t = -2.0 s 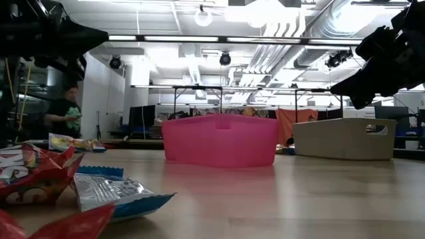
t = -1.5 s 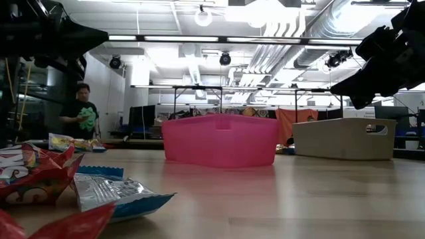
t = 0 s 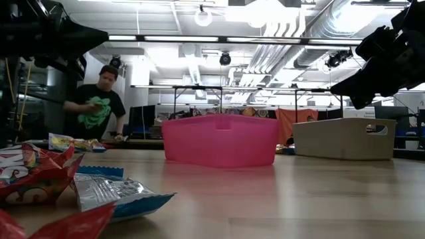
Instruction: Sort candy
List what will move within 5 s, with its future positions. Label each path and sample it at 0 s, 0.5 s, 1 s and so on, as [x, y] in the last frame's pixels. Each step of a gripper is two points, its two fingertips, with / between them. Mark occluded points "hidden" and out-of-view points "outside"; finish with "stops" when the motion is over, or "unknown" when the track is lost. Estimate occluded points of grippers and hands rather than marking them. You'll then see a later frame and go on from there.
yellow candy packet: hidden hidden hidden hidden hidden hidden hidden hidden [295, 21] [261, 54] [226, 86]
robot's right gripper: [332, 91]/[332, 91] [329, 64]/[329, 64] [320, 34]/[320, 34] [288, 20]/[288, 22] [412, 73]/[416, 82] outside outside outside [326, 34]/[326, 34] [237, 57]/[237, 57] [219, 79]/[220, 83]

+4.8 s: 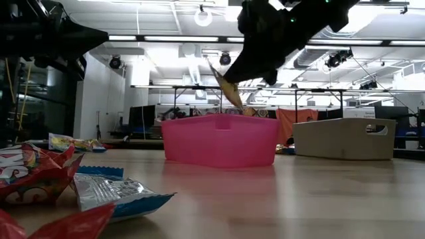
yellow candy packet: [84, 145] [84, 145] [84, 145] [84, 145] [84, 145] [84, 145] [84, 145] [85, 143] [129, 84] [178, 57] hidden
robot's left gripper: [108, 37]/[108, 37] [108, 37]/[108, 37] [108, 37]/[108, 37] [109, 18]/[109, 17] [121, 65]/[129, 56] [98, 118]/[113, 116] [78, 136]/[93, 138] [81, 143]/[87, 145] [126, 91]/[127, 91] [182, 60]/[182, 59] [212, 77]/[212, 71]
robot's right gripper: [224, 81]/[224, 81] [216, 62]/[220, 73] [275, 33]/[277, 45] [293, 18]/[301, 34] [294, 47]/[305, 56] [318, 75]/[327, 78] [311, 73]/[321, 77] stops

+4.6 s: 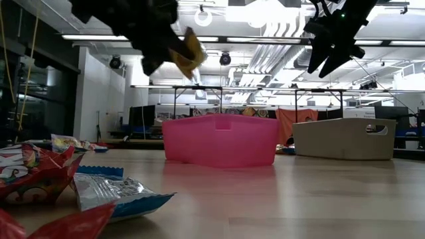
yellow candy packet: [66, 143] [66, 143] [66, 143] [66, 143] [66, 143] [66, 143] [67, 143] [71, 143] [75, 143] [79, 143] [82, 144]
robot's left gripper: [193, 63]/[193, 62] [212, 76]/[213, 69] [188, 49]/[192, 39] [177, 38]/[182, 23] [171, 47]/[175, 34] [114, 86]/[126, 83] [58, 114]/[77, 116] [47, 134]/[68, 133] [49, 141]/[66, 140] [77, 130]/[77, 130] [132, 80]/[132, 80]
robot's right gripper: [310, 73]/[320, 77] [312, 74]/[322, 78] [305, 69]/[314, 75] [282, 30]/[282, 43] [280, 32]/[281, 44] [277, 37]/[279, 47] [269, 58]/[272, 66] stops

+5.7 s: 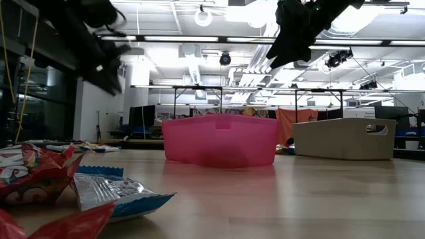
yellow candy packet: [87, 146] [87, 146] [87, 147] [100, 119] [157, 54] [210, 39] [211, 45] hidden hidden hidden hidden
robot's left gripper: [114, 96]/[119, 94] [81, 135]/[98, 138] [79, 147]/[92, 151] [98, 121]/[98, 121] [162, 52]/[162, 52] [210, 37]/[210, 37] [209, 43]/[209, 40] [206, 44]/[207, 26] [180, 4]/outside [178, 7]/outside [178, 7]/outside
robot's right gripper: [268, 59]/[272, 67] [268, 58]/[273, 68] [268, 58]/[273, 68] [269, 59]/[273, 68] [267, 56]/[271, 66] [263, 36]/[264, 52] [264, 35]/[265, 52] [264, 35]/[265, 51] [254, 14]/[258, 27] [259, 99]/[267, 101] [268, 143]/[276, 142]

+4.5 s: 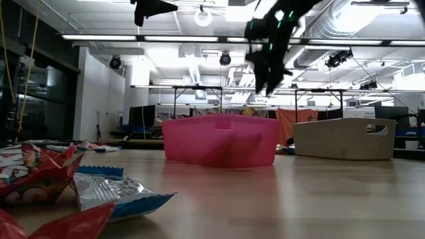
yellow candy packet: [278, 149] [278, 149] [276, 149] [270, 117] [259, 57] [251, 13] [239, 21] [226, 58] hidden hidden hidden
robot's left gripper: [178, 7]/outside [178, 7]/outside [178, 7]/outside [178, 7]/outside [179, 5]/outside [180, 2]/outside [179, 2]/outside [179, 3]/outside [180, 4]/outside [188, 9]/outside outside
robot's right gripper: [259, 99]/[267, 101] [268, 143]/[276, 142] [270, 151]/[276, 150] [263, 117]/[263, 117] [248, 24]/[248, 24] [251, 6]/[251, 6] [235, 16]/[235, 16] [227, 47]/[225, 60] [255, 34]/[246, 54] [317, 22]/[307, 49] outside/[274, 5]

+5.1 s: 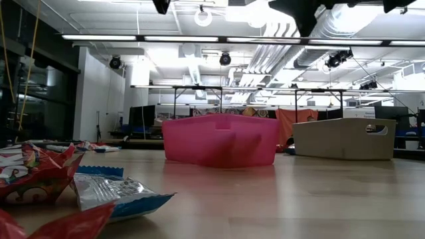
yellow candy packet: hidden hidden hidden hidden hidden hidden hidden hidden [269, 13] [254, 17] [236, 22]
robot's left gripper: outside outside [192, 17]/[192, 17] [192, 16]/[192, 16] [192, 17]/[192, 17] [192, 17]/[192, 17] [192, 19]/[192, 19] [192, 23]/[192, 23] [193, 14]/[193, 14] outside outside
robot's right gripper: outside/[269, 4] outside outside outside outside outside outside outside [292, 18]/[291, 19] [235, 12]/[235, 13] [233, 18]/[233, 26]

